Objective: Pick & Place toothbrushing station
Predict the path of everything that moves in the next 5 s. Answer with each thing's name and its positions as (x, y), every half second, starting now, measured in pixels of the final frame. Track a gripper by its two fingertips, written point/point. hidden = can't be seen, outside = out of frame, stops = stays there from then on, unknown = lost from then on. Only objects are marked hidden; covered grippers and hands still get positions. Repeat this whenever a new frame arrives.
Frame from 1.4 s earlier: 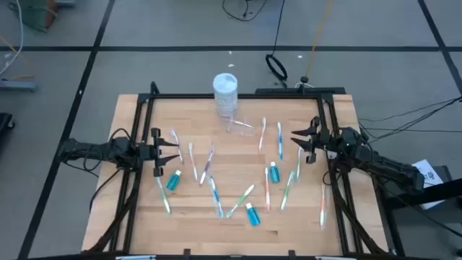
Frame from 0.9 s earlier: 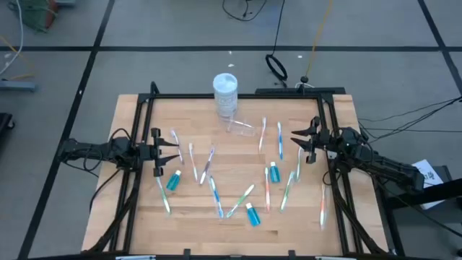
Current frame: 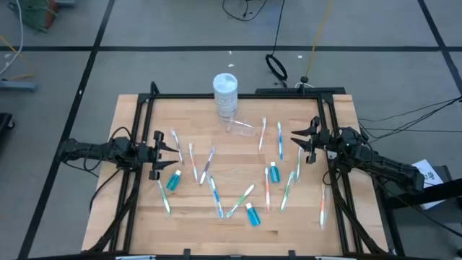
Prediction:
robot's left gripper: (179, 153)/(179, 162) (179, 141)/(179, 150) (177, 133)/(179, 140) (169, 127)/(174, 130) (171, 135)/(177, 135) (170, 132)/(176, 132) (175, 135)/(182, 136) (181, 132)/(187, 135) stops

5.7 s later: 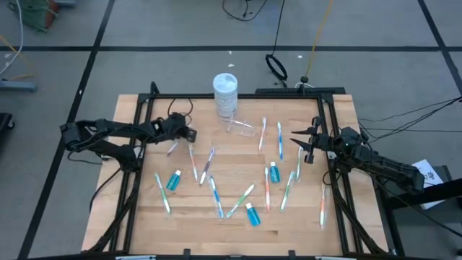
purple and white toothbrush: (178, 141) (199, 129) (221, 118) (233, 112) (231, 116) (231, 120) stops
robot's left gripper: (190, 128)/(191, 129) (211, 107)/(212, 109) (239, 104)/(240, 105) (238, 98)/(240, 99) (228, 99)/(233, 103) (222, 105)/(229, 111) (214, 101)/(220, 109) (210, 120)/(214, 128) (212, 123)/(215, 132) (207, 126)/(209, 135) (207, 127)/(208, 136)
robot's right gripper: (289, 141)/(290, 136) (289, 141)/(290, 136) (289, 141)/(290, 136) (289, 141)/(290, 136) (289, 141)/(290, 136) (289, 141)/(290, 136) (289, 141)/(290, 136) (290, 140)/(290, 135) (298, 133)/(298, 129) (312, 110)/(312, 108) (286, 123)/(285, 121)

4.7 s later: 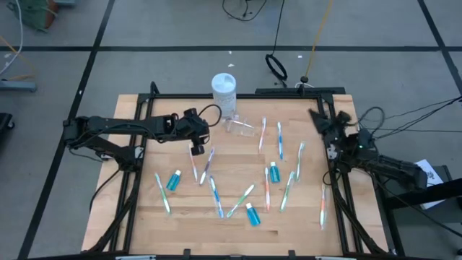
small teal mouthwash bottle: (274, 173) (274, 173) (274, 173) (274, 173) (274, 174) (276, 174) (274, 158) (261, 126) (240, 117) stops
robot's right gripper: (306, 116)/(304, 114) (265, 134)/(266, 132) (262, 163)/(264, 161) (270, 163)/(275, 160) (269, 167)/(273, 165) (273, 170)/(275, 168) (266, 155)/(268, 153) (257, 121)/(259, 117) (233, 110)/(235, 107) (231, 108)/(234, 105) (235, 109)/(239, 106)

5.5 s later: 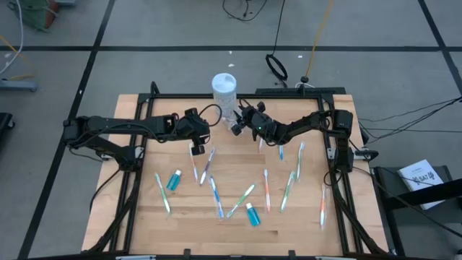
blue and white toothbrush: (280, 141) (280, 141) (280, 141) (280, 141) (281, 141) (273, 127) (261, 111) (254, 110) (249, 112) stops
robot's right gripper: (235, 110)/(239, 107) (238, 108)/(243, 103) (267, 120)/(273, 115) (275, 124)/(282, 121) (277, 127)/(280, 125) (268, 115)/(268, 115) (261, 99)/(262, 99) (252, 101)/(253, 101) (254, 108)/(256, 107) (251, 112)/(257, 108) (259, 130)/(264, 124)

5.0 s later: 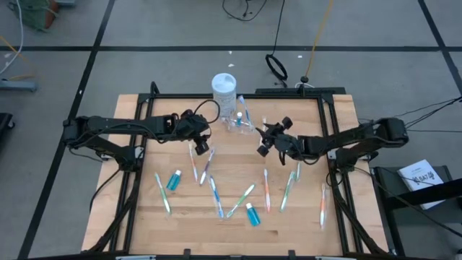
green and white toothbrush: (163, 194) (163, 194) (163, 194) (163, 193) (161, 193) (163, 182) (176, 151) (195, 129) (209, 114) (227, 106) (228, 107)
robot's left gripper: (206, 128)/(209, 135) (176, 146)/(182, 152) (159, 177)/(167, 181) (153, 185)/(162, 186) (159, 184)/(162, 185) (166, 174)/(166, 174) (179, 145)/(179, 145) (201, 124)/(201, 124) (213, 111)/(213, 112) (228, 101)/(228, 102) (231, 103)/(232, 103)

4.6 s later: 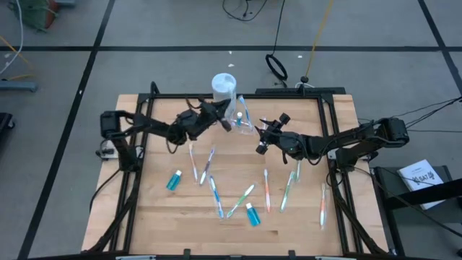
green and white toothbrush: (230, 105) (228, 108) (227, 110) (227, 113) stops
orange and white toothbrush: (262, 135) (262, 135) (262, 135) (262, 135) (262, 135) (262, 135) (263, 134) (269, 132) (270, 127) (263, 117) (253, 111)
robot's left gripper: (230, 99)/(231, 100) (229, 102)/(230, 102) (224, 105)/(225, 106) (220, 103)/(225, 108) (212, 106)/(216, 111) stops
robot's right gripper: (256, 125)/(260, 120) (256, 125)/(260, 120) (253, 127)/(256, 121) (252, 126)/(255, 120) (252, 129)/(255, 123) (263, 121)/(268, 118) (264, 123)/(269, 121) (263, 123)/(265, 122) (263, 120)/(263, 120) (261, 104)/(261, 104) (251, 102)/(251, 102)

